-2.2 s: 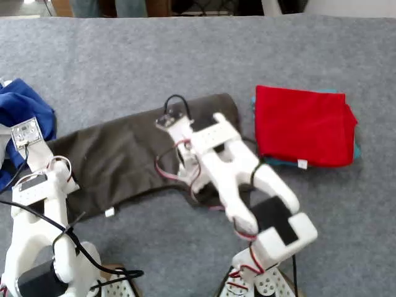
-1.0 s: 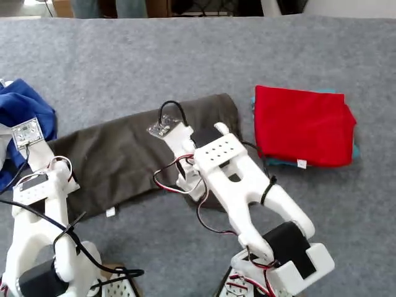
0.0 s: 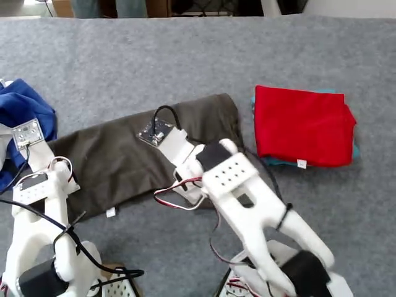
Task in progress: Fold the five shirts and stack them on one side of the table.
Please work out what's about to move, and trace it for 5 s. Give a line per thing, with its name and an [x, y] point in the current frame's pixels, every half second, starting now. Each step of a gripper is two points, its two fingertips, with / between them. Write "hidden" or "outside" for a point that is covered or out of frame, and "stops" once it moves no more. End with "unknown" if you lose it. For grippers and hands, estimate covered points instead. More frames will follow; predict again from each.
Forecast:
blue shirt: [22, 127] [22, 127] [21, 127] [20, 126] [20, 126] [17, 118] [13, 119] [17, 118] [18, 123] [14, 141] [10, 151]
left gripper: [67, 196]/[73, 193] [53, 166]/[61, 163] [43, 150]/[52, 146] [37, 141]/[45, 137] [9, 133]/[17, 128] [0, 135]/[5, 130] outside outside [2, 105]/[10, 97] outside outside
right gripper: [202, 199]/[210, 193] [211, 161]/[220, 156] [217, 137]/[226, 133] [222, 123]/[230, 119] [222, 123]/[230, 119] [222, 123]/[230, 119] [221, 120]/[229, 117] [219, 117]/[228, 113] stops

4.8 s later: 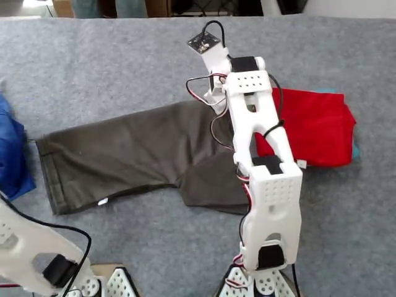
blue shirt: [11, 153] [9, 148] [8, 153] [4, 161] [3, 164] [6, 167] stops
left gripper: outside outside [10, 127]/[20, 121] outside outside [0, 108]/[9, 95] [38, 138]/[55, 125] [51, 144]/[67, 131] [48, 139]/[59, 131] [45, 132]/[52, 128] [42, 127]/[51, 122]
right gripper: [219, 114]/[227, 111] [219, 113]/[226, 110] [219, 113]/[226, 110] [219, 113]/[226, 110] [219, 113]/[227, 110] [220, 113]/[227, 110] [227, 111]/[235, 108] [230, 108]/[238, 106] [226, 110]/[234, 107] [227, 107]/[234, 104] [233, 96]/[241, 94]

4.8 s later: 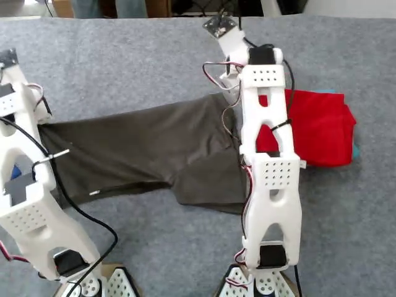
left gripper: [39, 126]/[47, 121] [46, 128]/[58, 123] [37, 134]/[54, 123] [43, 156]/[57, 146] [50, 174]/[61, 165] [57, 188]/[67, 180] [64, 203]/[74, 196] [67, 210]/[77, 203] [68, 211]/[78, 204] stops
right gripper: [233, 97]/[240, 95] [233, 95]/[242, 93] [227, 97]/[239, 95] [230, 120]/[241, 117] [231, 142]/[241, 139] [230, 163]/[241, 159] [230, 184]/[241, 180] [228, 198]/[239, 193] [225, 206]/[235, 200] [222, 214]/[231, 207] [224, 205]/[230, 202]

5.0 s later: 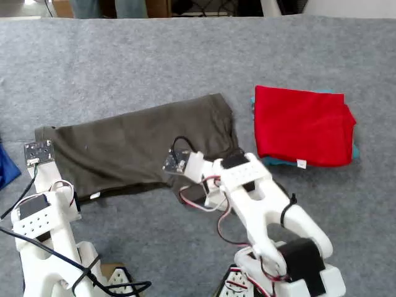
dark olive shirt: [144, 152] [141, 150] [136, 147] [133, 146] stops
left gripper: [69, 212]/[79, 205] [69, 212]/[79, 205] [69, 212]/[79, 205] [69, 212]/[80, 205] [69, 212]/[80, 205] [69, 212]/[80, 205] [69, 212]/[80, 205] [69, 212]/[80, 205] [51, 189]/[61, 177] [62, 200]/[74, 193] [45, 194]/[57, 184]
right gripper: [224, 205]/[230, 202] [215, 177]/[222, 174] [200, 149]/[206, 146] [192, 134]/[199, 131] [193, 128]/[202, 125] [188, 132]/[198, 128] [178, 134]/[187, 129] [176, 132]/[185, 127] [168, 142]/[176, 138] [171, 126]/[180, 121] [203, 106]/[213, 102]

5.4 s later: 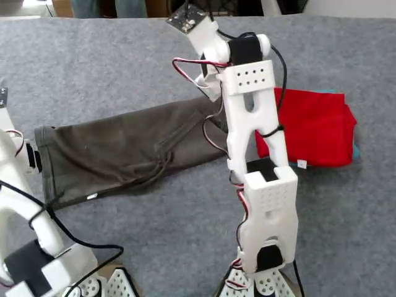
dark olive shirt: [132, 146] [132, 146] [131, 146] [129, 146] [121, 148] [119, 148] [127, 147] [153, 142] [158, 141] [162, 140] [162, 140]
left gripper: [28, 178]/[41, 170] [37, 177]/[53, 167] [44, 173]/[55, 166] [44, 169]/[52, 163] [28, 163]/[34, 158] [27, 162]/[33, 158] [57, 139]/[64, 135] [131, 131]/[139, 131] [163, 133]/[170, 134] [189, 132]/[196, 133] [192, 127]/[203, 129]
right gripper: [212, 103]/[222, 100] [212, 105]/[222, 101] [212, 104]/[222, 100] [216, 100]/[227, 97] [226, 98]/[238, 93] [243, 106]/[255, 103] [294, 130]/[306, 131] [309, 177]/[321, 181] [303, 189]/[314, 193] [298, 199]/[308, 204] [298, 199]/[308, 203]

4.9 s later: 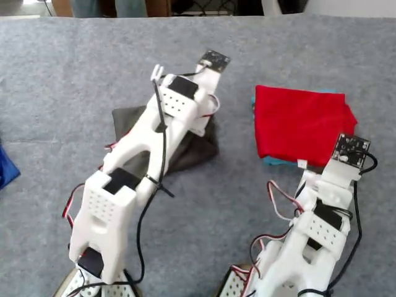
left gripper: [193, 131]/[203, 132] [189, 113]/[202, 114] [69, 90]/[80, 85] [26, 135]/[37, 130] [62, 176]/[74, 169] [66, 178]/[78, 171] [70, 180]/[81, 172] [71, 180]/[83, 172] [74, 178]/[85, 171] stops
right gripper: [298, 199]/[308, 204] [295, 198]/[305, 202] [255, 155]/[266, 152] [184, 140]/[194, 135] [183, 126]/[191, 122] [193, 106]/[201, 103] [195, 96]/[203, 94] [166, 125]/[176, 120] [154, 143]/[163, 138] [161, 146]/[170, 141] [161, 138]/[170, 133]

